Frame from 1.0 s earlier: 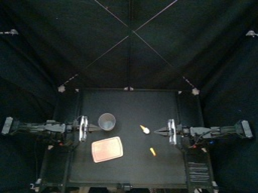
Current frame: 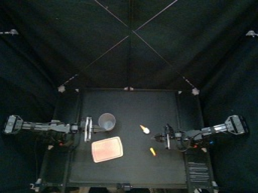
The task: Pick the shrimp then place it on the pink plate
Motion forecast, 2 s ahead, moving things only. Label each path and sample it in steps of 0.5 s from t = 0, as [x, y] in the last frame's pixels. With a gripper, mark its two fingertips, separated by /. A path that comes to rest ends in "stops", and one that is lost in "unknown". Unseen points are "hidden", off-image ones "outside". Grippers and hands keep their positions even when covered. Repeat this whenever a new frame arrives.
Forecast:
right gripper: [151, 139]/[151, 138] [152, 141]/[152, 140] [152, 150]/[152, 149] [155, 155]/[152, 151] [156, 155]/[150, 150]

